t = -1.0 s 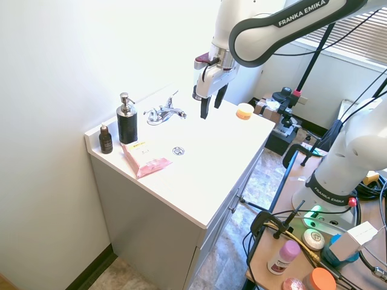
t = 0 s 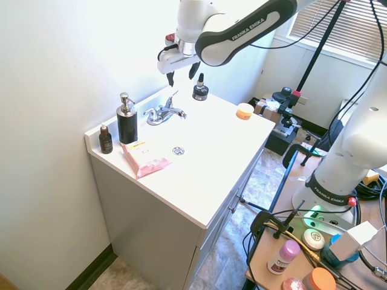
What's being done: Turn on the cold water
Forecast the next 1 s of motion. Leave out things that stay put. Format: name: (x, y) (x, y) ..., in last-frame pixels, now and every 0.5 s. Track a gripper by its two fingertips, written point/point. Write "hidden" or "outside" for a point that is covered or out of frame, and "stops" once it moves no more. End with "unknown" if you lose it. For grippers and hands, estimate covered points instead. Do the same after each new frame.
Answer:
robot gripper: (172, 86)/(190, 79) (170, 91)/(188, 83) (176, 97)/(194, 88)

